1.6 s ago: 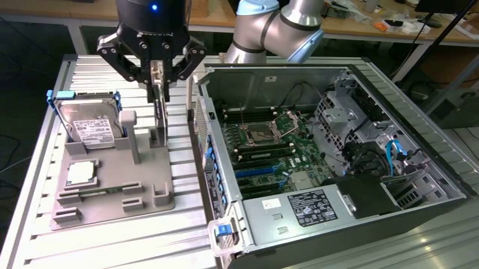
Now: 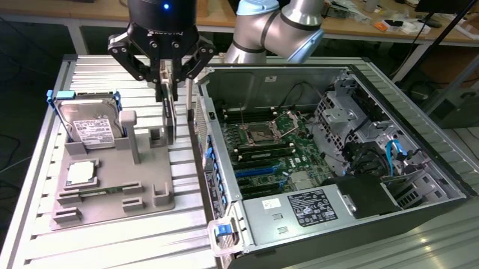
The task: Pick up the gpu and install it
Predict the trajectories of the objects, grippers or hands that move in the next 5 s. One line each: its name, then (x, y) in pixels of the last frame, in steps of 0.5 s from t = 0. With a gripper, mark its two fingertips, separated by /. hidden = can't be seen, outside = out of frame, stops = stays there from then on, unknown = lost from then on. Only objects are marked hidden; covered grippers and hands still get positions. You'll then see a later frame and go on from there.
graphics card: (168, 103) (175, 102) (183, 100) (191, 99) (196, 99) (200, 98) (206, 97) (212, 96) (220, 95) (225, 95) (231, 94)
gripper: (172, 97)/(161, 98) (180, 97)/(168, 97) (186, 95)/(175, 96) (193, 93)/(181, 94) (199, 93)/(188, 93) (204, 92)/(192, 93) (207, 88)/(196, 88) (215, 87)/(204, 88) (224, 87)/(213, 87) (227, 87)/(216, 87) (232, 86)/(222, 87)

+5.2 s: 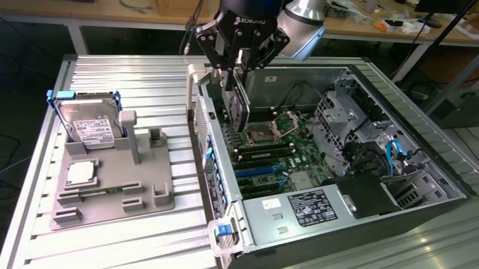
graphics card: (235, 94) (244, 93) (254, 92) (264, 92) (273, 91) (283, 91) (293, 90) (297, 90) (299, 90) stops
gripper: (236, 86)/(226, 87) (247, 86)/(237, 86) (259, 85)/(249, 86) (268, 85)/(259, 86) (278, 85)/(269, 85) (287, 85)/(279, 85) (297, 85)/(288, 85) (303, 85)/(295, 85) (304, 84)/(296, 85) stops

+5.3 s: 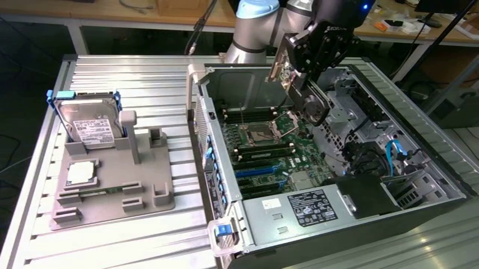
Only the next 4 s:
gripper: (308, 84)/(300, 86) (309, 84)/(301, 86) (309, 84)/(302, 86) (310, 84)/(304, 87) (311, 84)/(305, 87) (312, 84)/(306, 87) stops

